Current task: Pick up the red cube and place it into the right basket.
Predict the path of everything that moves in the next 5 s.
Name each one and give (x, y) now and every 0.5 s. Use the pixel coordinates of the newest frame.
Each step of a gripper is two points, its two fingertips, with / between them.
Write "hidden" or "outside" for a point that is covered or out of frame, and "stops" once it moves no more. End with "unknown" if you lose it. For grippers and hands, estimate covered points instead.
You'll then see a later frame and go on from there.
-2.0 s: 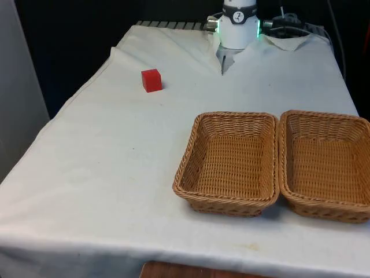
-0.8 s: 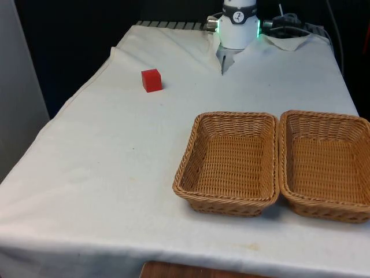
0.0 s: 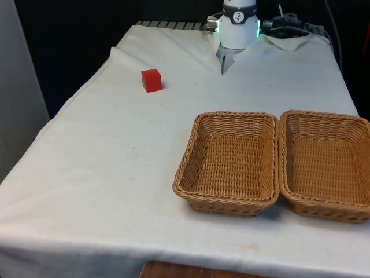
black two-finger gripper: outside outside outside outside (174, 24)/(208, 20) (172, 32)/(205, 28) (157, 45)/(188, 41) (147, 52)/(179, 49) (140, 57)/(171, 56) (135, 62)/(166, 61) (135, 65)/(165, 63)

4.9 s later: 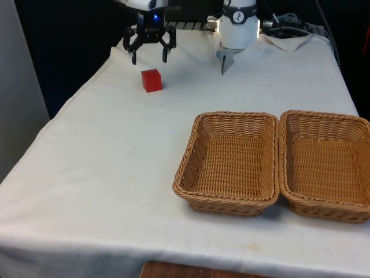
red cube: (151, 81) (151, 81) (151, 81) (151, 81) (151, 81) (151, 81) (151, 81) (152, 80) (155, 79) (158, 77) (163, 74)
black two-finger gripper: (134, 64)/(165, 63) (137, 68)/(167, 64) (136, 71)/(166, 65) (133, 76)/(163, 70) (137, 78)/(167, 70) (140, 82)/(170, 73) (143, 86)/(172, 77) (144, 86)/(172, 78) (147, 85)/(171, 79) (151, 85)/(169, 79) (155, 82)/(175, 76)

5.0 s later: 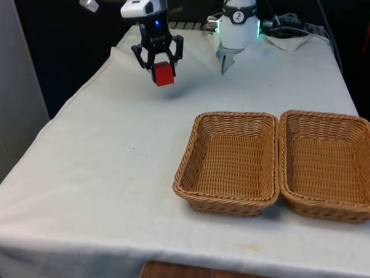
red cube: (163, 74) (167, 79) (172, 71) (179, 66) (187, 66) (199, 75) (216, 94) (222, 125) (224, 138) (226, 151) (228, 159)
black two-finger gripper: (155, 82)/(175, 76) (159, 87)/(179, 82) (163, 79)/(185, 74) (169, 74)/(192, 68) (177, 75)/(201, 69) (191, 85)/(216, 78) (208, 104)/(233, 97) (212, 137)/(238, 129) (211, 147)/(243, 137) (210, 157)/(248, 145) (207, 159)/(250, 145)

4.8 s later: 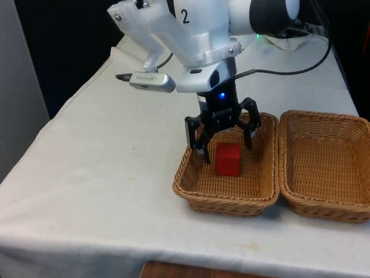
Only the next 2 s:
black two-finger gripper: (209, 163)/(250, 149) (205, 151)/(249, 138) (202, 140)/(248, 127) (200, 128)/(246, 116) (198, 117)/(244, 105)

